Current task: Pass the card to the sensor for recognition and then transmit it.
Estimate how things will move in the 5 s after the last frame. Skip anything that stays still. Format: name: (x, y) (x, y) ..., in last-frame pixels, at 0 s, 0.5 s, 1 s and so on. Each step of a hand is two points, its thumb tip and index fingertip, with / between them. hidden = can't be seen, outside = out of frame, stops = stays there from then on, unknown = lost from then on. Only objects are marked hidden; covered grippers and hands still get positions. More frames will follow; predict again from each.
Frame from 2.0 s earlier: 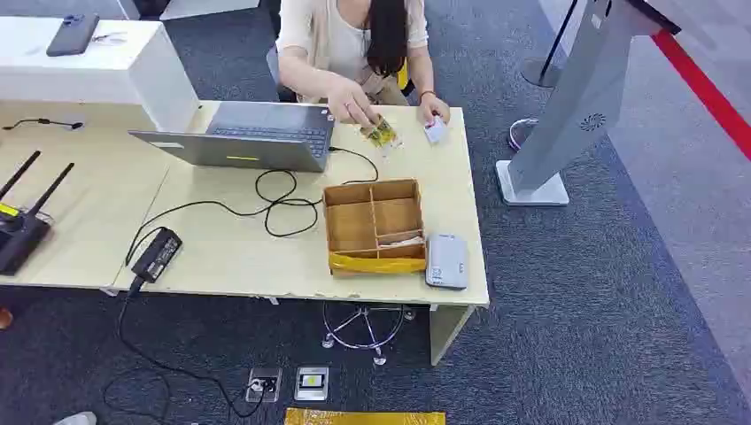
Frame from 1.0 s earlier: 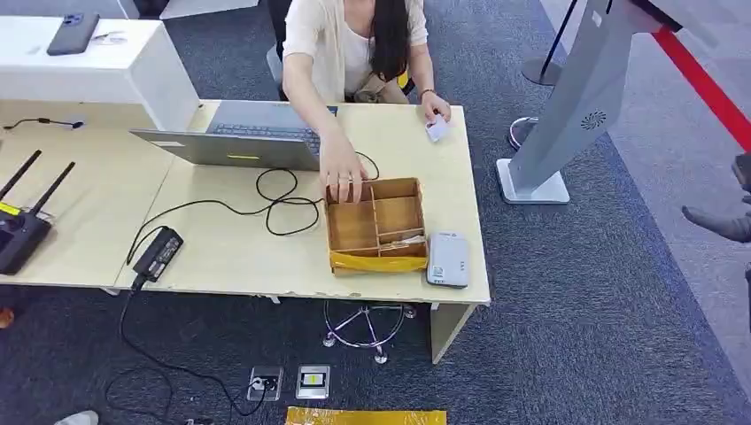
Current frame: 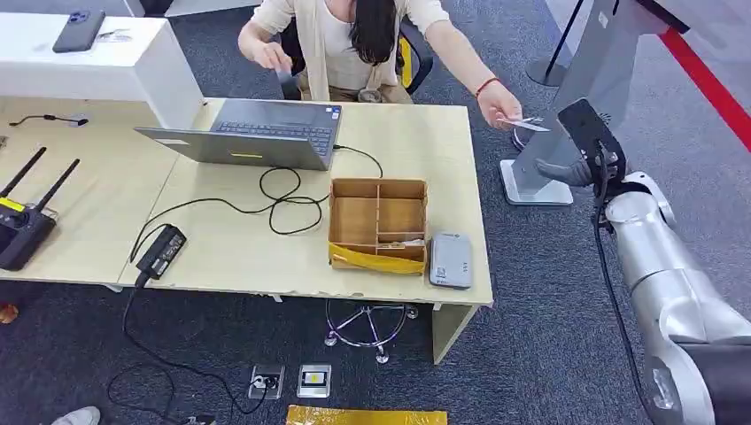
white card: (528, 124) (533, 132) (537, 140) (537, 146) (529, 173) (517, 214) (498, 236) (477, 253) (466, 263) (465, 255) (462, 228)
human hand on the left: (279, 66)/(290, 67) (236, 38)/(234, 38) (206, 18)/(194, 16) (228, 28)/(216, 27) (275, 49)/(268, 51) (337, 77)/(338, 84) (358, 87)/(360, 99) (341, 88)/(339, 100) (330, 88)/(327, 101) (334, 90)/(331, 102) (343, 93)/(341, 103)
human hand on the right: (518, 119)/(510, 127) (522, 125)/(516, 137) (516, 125)/(511, 140) (468, 97)/(459, 111) (427, 86)/(419, 100) (389, 88)/(388, 100) (371, 87)/(371, 100) (355, 89)/(356, 101) (344, 92)/(346, 102) (349, 93)/(350, 103) (361, 95)/(364, 104)
robot hand: (537, 164)/(571, 129) (539, 157)/(551, 127) (542, 151)/(535, 126) (544, 151)/(541, 135) (539, 175)/(538, 161) (528, 214)/(528, 199) (507, 236)/(509, 218) (484, 253)/(488, 234) (474, 263)/(478, 244) (473, 255)/(476, 237) (469, 229)/(473, 212)

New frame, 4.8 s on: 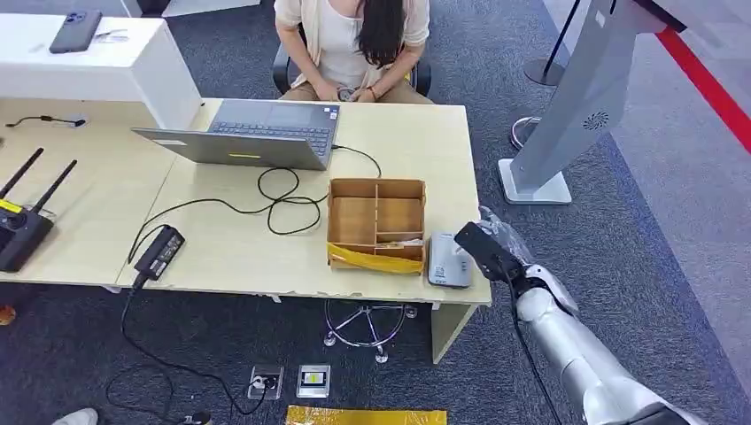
white card: (467, 247) (454, 200) (442, 154) (432, 117) (431, 117) (408, 125) (394, 131) stops
human hand on the left: (339, 93)/(337, 103) (348, 93)/(347, 103) (358, 94)/(357, 102) (365, 94)/(365, 102) (363, 95)/(363, 103) (364, 95)/(364, 103) (364, 94)/(364, 103) (356, 93)/(355, 102) (340, 89)/(338, 101) (329, 84)/(327, 99) (340, 77)/(343, 95)
human hand on the right: (354, 94)/(356, 103) (372, 96)/(376, 106) (389, 98)/(397, 109) (405, 101)/(413, 113) (418, 108)/(411, 119) (406, 112)/(401, 123) (389, 99)/(391, 108) (378, 92)/(380, 101) (360, 92)/(362, 102) (345, 87)/(345, 100) (349, 76)/(345, 94)
robot hand: (474, 247)/(478, 229) (462, 202)/(465, 186) (450, 158)/(452, 143) (440, 122)/(442, 108) (438, 122)/(438, 106) (438, 125)/(443, 97) (469, 143)/(496, 92) (486, 159)/(524, 113) (470, 201)/(505, 152) (450, 253)/(485, 187) (442, 254)/(486, 189)

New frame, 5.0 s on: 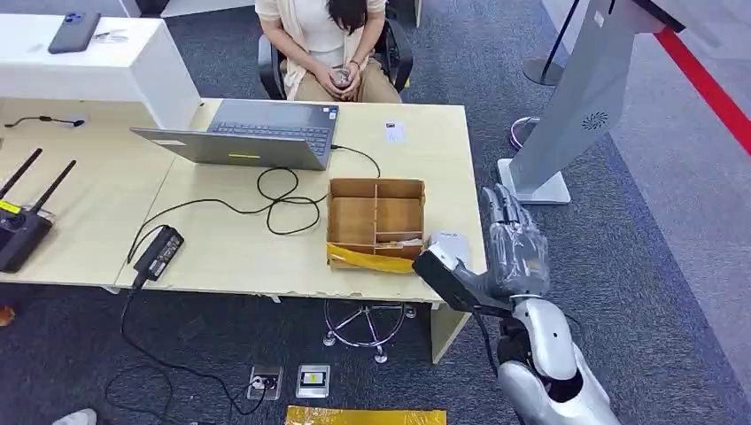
human hand on the left: (340, 77)/(343, 95) (344, 76)/(349, 93) (346, 80)/(349, 93) (363, 85)/(365, 96) (366, 86)/(368, 97) stops
human hand on the right: (349, 76)/(345, 94) (351, 74)/(350, 92) (352, 79)/(350, 94) (368, 82)/(370, 96) (370, 83)/(372, 96) (371, 85)/(371, 98) (371, 86)/(371, 99) (369, 87)/(370, 99) (372, 90)/(373, 101) stops
robot hand: (442, 254)/(486, 189) (423, 243)/(460, 175) (397, 245)/(426, 183) (380, 257)/(410, 201) (377, 257)/(406, 198) (381, 252)/(408, 192) (386, 255)/(411, 195) (390, 259)/(415, 203) (393, 263)/(414, 209) (397, 263)/(410, 220) (401, 258)/(405, 242)

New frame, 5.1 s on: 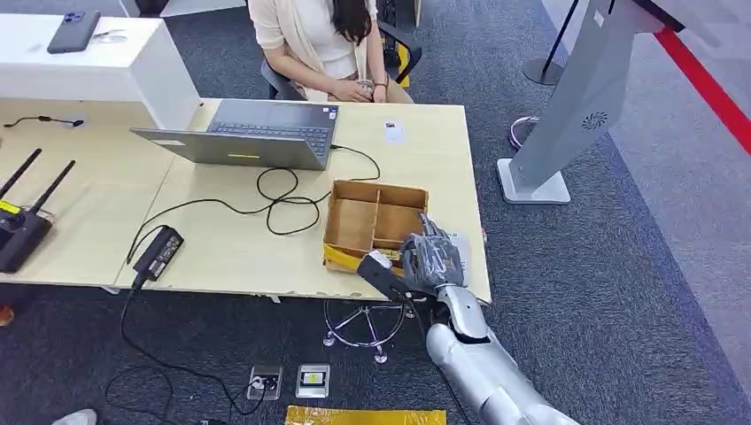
robot hand: (401, 257)/(404, 247) (400, 257)/(402, 247) (420, 206)/(421, 195) (419, 194)/(427, 166) (418, 205)/(440, 146) (422, 240)/(446, 181) (411, 249)/(437, 185) (401, 257)/(428, 190) (390, 264)/(418, 195) (374, 266)/(400, 202) (358, 275)/(384, 217)

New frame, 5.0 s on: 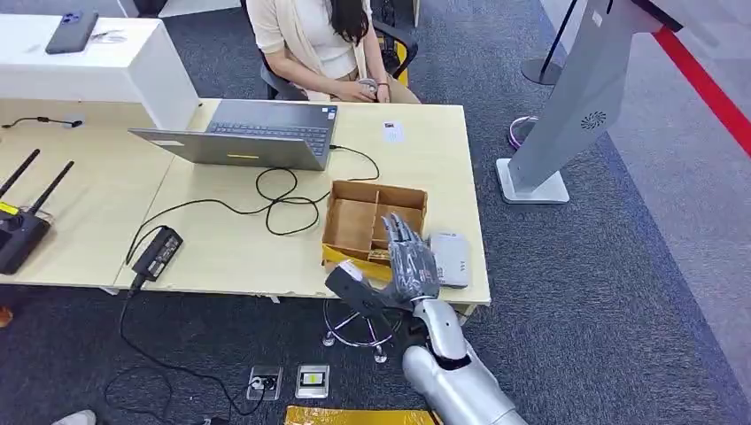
yellow patterned card: (385, 255) (385, 255) (385, 255) (385, 255) (385, 255) (385, 254) (387, 244) (398, 205) (409, 166) (415, 130) (423, 120)
human hand on the right: (379, 92)/(381, 102) (379, 92)/(381, 102) (379, 92)/(381, 102) (379, 92)/(381, 102) (379, 92)/(381, 102) (379, 92)/(381, 102) (379, 90)/(381, 101) (378, 83)/(380, 93) (377, 75)/(380, 86) (391, 81)/(405, 86) (417, 106)/(434, 104)
robot hand: (358, 275)/(384, 217) (357, 264)/(381, 204) (367, 263)/(391, 202) (370, 268)/(393, 209) (376, 272)/(397, 214) (386, 267)/(398, 222) (396, 248)/(395, 236) (408, 204)/(406, 193) (421, 160)/(417, 150) (426, 122)/(422, 112) (431, 115)/(428, 102)

